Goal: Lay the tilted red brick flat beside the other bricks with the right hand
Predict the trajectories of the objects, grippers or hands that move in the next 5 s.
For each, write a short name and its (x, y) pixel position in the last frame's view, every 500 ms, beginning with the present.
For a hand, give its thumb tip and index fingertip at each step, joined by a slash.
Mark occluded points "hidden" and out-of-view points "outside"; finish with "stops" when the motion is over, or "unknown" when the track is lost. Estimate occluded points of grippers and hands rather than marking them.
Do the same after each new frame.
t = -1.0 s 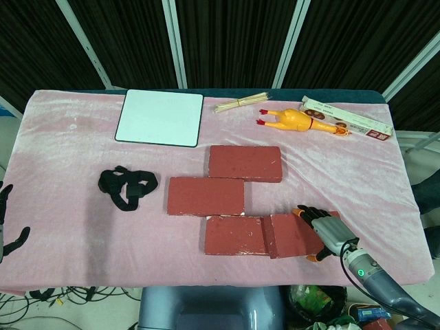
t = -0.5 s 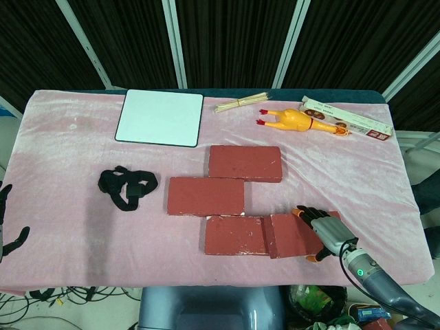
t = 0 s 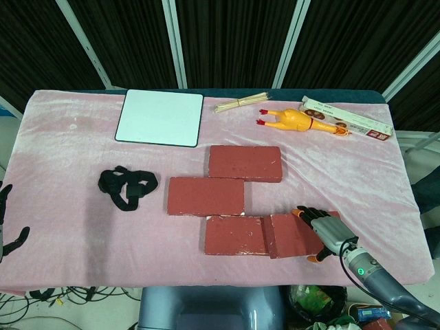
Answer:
red brick: (305, 234) (305, 233) (303, 228) (308, 215) (321, 200) (303, 195) (289, 193) (287, 196) stops
right robot hand: (309, 258)/(294, 211) (307, 256)/(291, 209) (301, 249)/(289, 203) (304, 236)/(294, 190) (312, 220)/(305, 174) (291, 212)/(292, 168) (280, 211)/(278, 167) (278, 215)/(274, 171) (278, 218)/(273, 173) stops

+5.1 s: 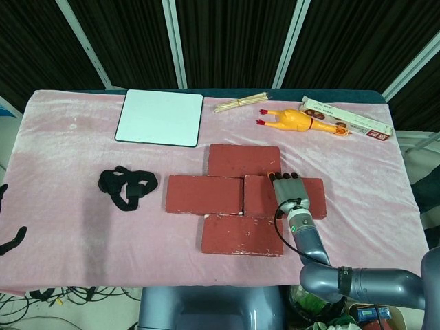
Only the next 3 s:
right robot hand: (277, 217)/(269, 174) (274, 218)/(267, 175) (274, 219)/(266, 176) (274, 219)/(265, 175) (278, 210)/(269, 164) (316, 208)/(310, 160) (348, 231)/(348, 184)

